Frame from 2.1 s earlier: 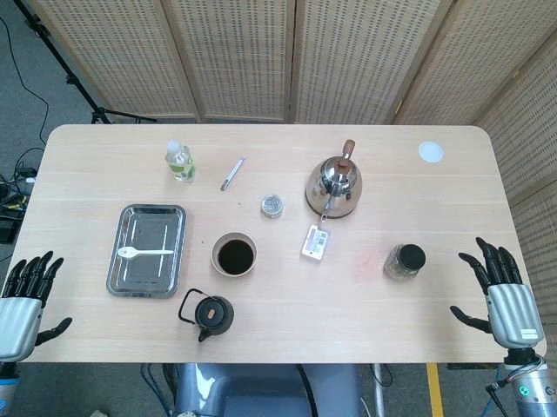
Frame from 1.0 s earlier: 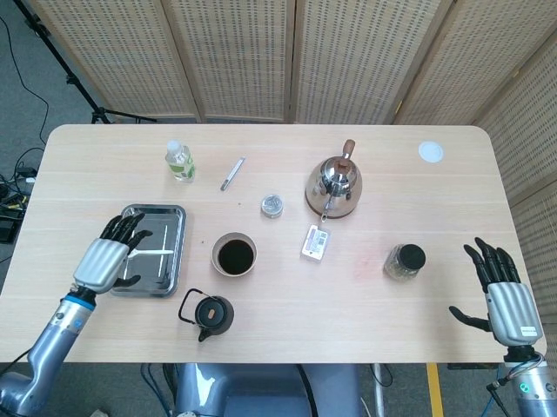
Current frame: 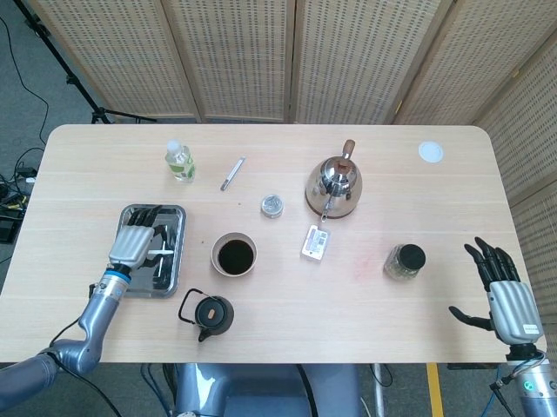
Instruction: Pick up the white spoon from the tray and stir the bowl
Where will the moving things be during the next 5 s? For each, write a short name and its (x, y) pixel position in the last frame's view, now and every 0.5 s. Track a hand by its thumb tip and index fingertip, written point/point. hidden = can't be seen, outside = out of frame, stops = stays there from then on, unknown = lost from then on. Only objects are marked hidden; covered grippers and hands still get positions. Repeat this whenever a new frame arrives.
white plastic spoon: (144, 252) (144, 252) (144, 252) (144, 252) (145, 249) (147, 244) (146, 241) (174, 242) (223, 253) (241, 252) (246, 253)
left robot hand: (161, 257)/(165, 238) (159, 256)/(166, 238) (161, 257)/(167, 241) (163, 256)/(167, 244) (162, 254)/(166, 246) (162, 253)/(165, 245) (165, 250)/(169, 243) (188, 249)/(191, 242) (226, 259)/(230, 252) (245, 257)/(248, 249) (250, 257)/(253, 249)

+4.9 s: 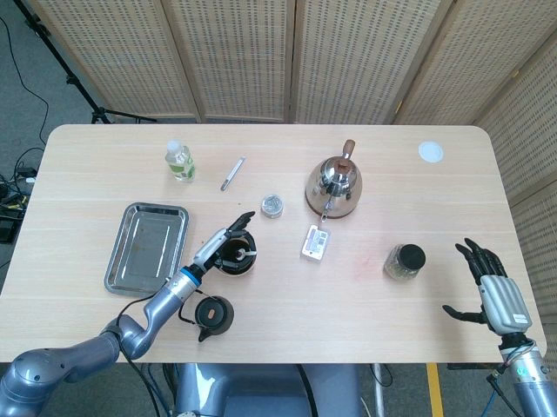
white plastic spoon: (245, 254) (248, 249) (254, 254) (252, 260) (242, 259) (246, 256) (245, 263) (236, 255) (249, 268) (241, 264) (250, 263)
left robot hand: (250, 258)/(252, 249) (253, 253)/(256, 246) (263, 259)/(266, 253) (262, 265)/(265, 258) (251, 261)/(254, 254) (254, 261)/(257, 254) (255, 267)/(258, 260) (244, 260)/(246, 252) (258, 272)/(260, 265) (246, 267)/(249, 260) (258, 266)/(260, 259)

